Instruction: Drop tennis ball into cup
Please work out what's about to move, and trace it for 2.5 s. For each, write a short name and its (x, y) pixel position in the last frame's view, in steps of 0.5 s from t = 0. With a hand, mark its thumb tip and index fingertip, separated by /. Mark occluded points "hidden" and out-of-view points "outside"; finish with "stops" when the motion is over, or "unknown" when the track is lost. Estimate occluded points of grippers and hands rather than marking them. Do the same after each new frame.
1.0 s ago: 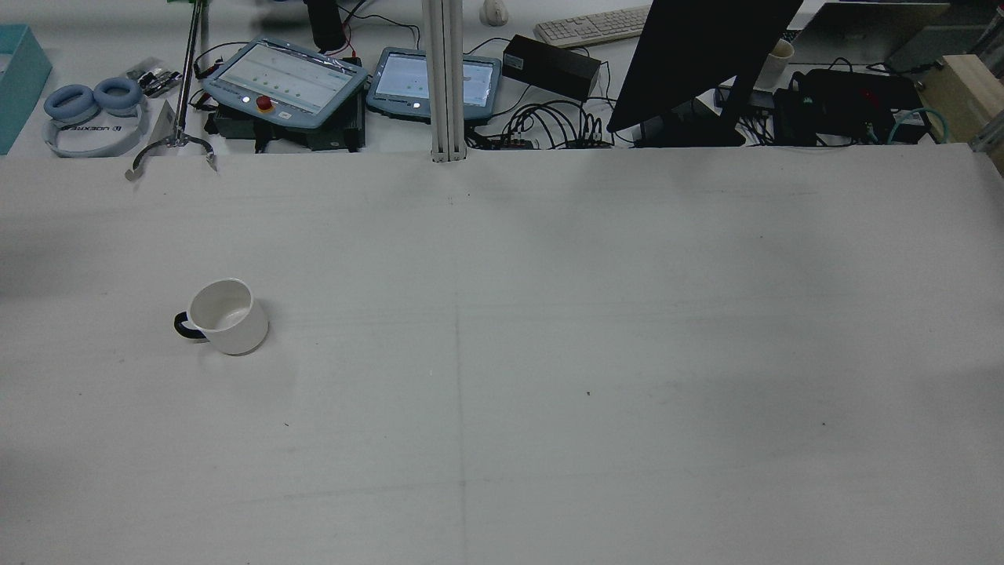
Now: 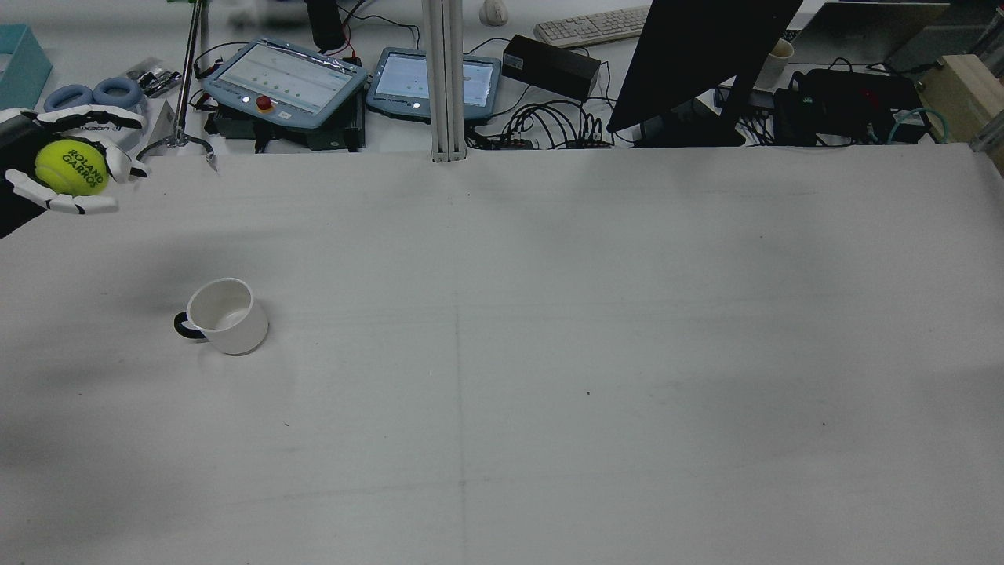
yellow tennis ball: (72, 169) (195, 232) (203, 248) (223, 310) stops
robot hand: (116, 204)/(140, 122) (229, 259)/(261, 195) (233, 253)/(266, 195) (202, 242)/(237, 181) (125, 168)/(157, 113) outside

